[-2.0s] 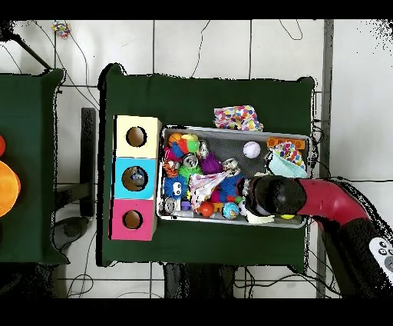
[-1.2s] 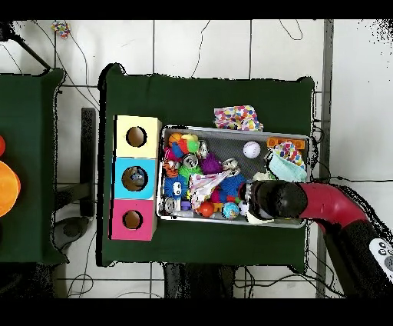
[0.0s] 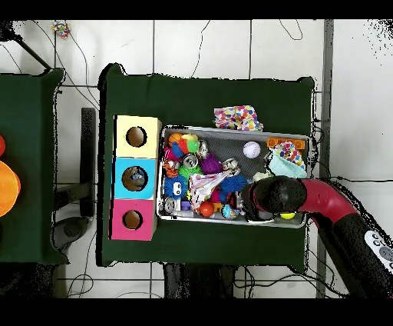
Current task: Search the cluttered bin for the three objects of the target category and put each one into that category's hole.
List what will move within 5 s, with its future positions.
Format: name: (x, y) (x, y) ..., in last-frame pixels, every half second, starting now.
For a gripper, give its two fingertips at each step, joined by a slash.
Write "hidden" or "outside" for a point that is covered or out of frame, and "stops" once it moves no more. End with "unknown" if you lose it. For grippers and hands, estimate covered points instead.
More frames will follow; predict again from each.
clear plastic bottle: (251, 185) hidden hidden hidden (251, 185) (251, 185) (251, 183) (251, 178) (250, 171) (248, 166) (248, 163)
cream cloth: (262, 199) (262, 199) (262, 199) (262, 199) (262, 198) (263, 197) (265, 193) (265, 190) (263, 186) (261, 182) (260, 181)
gripper: (228, 203)/(239, 202) (231, 196)/(241, 195) (233, 190)/(244, 189) (231, 191)/(242, 191) (236, 196)/(246, 196) (245, 198)/(255, 199) (248, 193)/(257, 193) (249, 188)/(258, 187) (251, 179)/(261, 179) (260, 167)/(271, 168) (258, 168)/(268, 169)

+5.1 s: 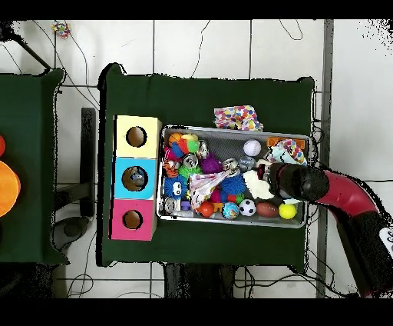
gripper: (258, 169)/(268, 170) (266, 174)/(276, 176) (272, 172)/(283, 175) (269, 168)/(279, 171) (264, 171)/(275, 176) (273, 173)/(283, 179) (278, 174)/(288, 181) (269, 170)/(278, 178) (256, 163)/(264, 172) (245, 158)/(253, 167) (250, 157)/(257, 166)

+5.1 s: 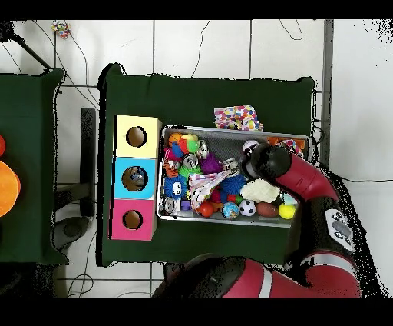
gripper: (256, 156)/(263, 165) (266, 154)/(273, 163) (266, 153)/(273, 162) (265, 154)/(272, 163) (257, 154)/(264, 163) (246, 149)/(253, 158) (246, 152)/(253, 161) (248, 159)/(254, 168) (247, 162)/(254, 171) (251, 162)/(257, 172) (257, 162)/(263, 171)

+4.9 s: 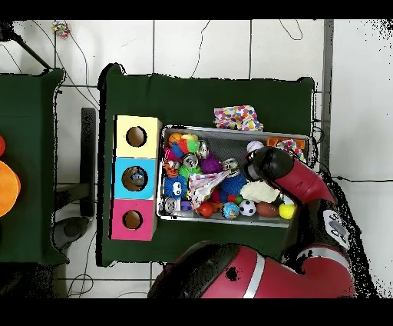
gripper: (255, 162)/(261, 172) (258, 162)/(264, 171) (260, 164)/(262, 168) (260, 165)/(262, 168) (260, 165)/(262, 168) (263, 159)/(264, 161) (263, 156)/(265, 158) (259, 152)/(261, 154) (239, 142)/(241, 144) (204, 137)/(207, 138) (177, 145)/(180, 146)

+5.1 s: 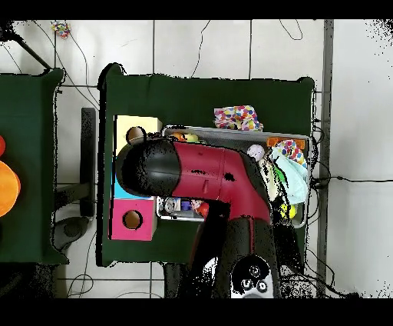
clear plastic bottle: hidden (165, 150) (159, 156) (148, 162) (142, 164) (143, 162) (143, 161) (144, 162) (146, 165) (148, 169) (141, 173)
gripper: (174, 147)/(177, 148) (167, 153)/(169, 154) (162, 159)/(164, 160) (148, 165)/(151, 166) (141, 169)/(144, 169) (142, 163)/(145, 164) (142, 162)/(145, 162) (143, 164)/(146, 165) (149, 172)/(151, 173) (147, 173)/(150, 174) (141, 177)/(143, 178)

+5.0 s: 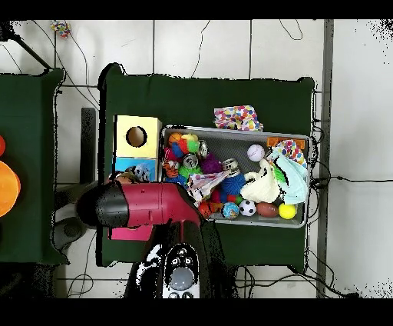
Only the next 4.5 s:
clear plastic bottle: (141, 173) (138, 176) stops
gripper: (141, 178)/(143, 178) (138, 183)/(140, 183) (134, 187)/(136, 187) (134, 187)/(136, 188) (134, 187)/(137, 188) (130, 187)/(142, 190) (133, 185)/(146, 189) (144, 180)/(157, 185) (173, 167)/(185, 173) (208, 143)/(220, 151)

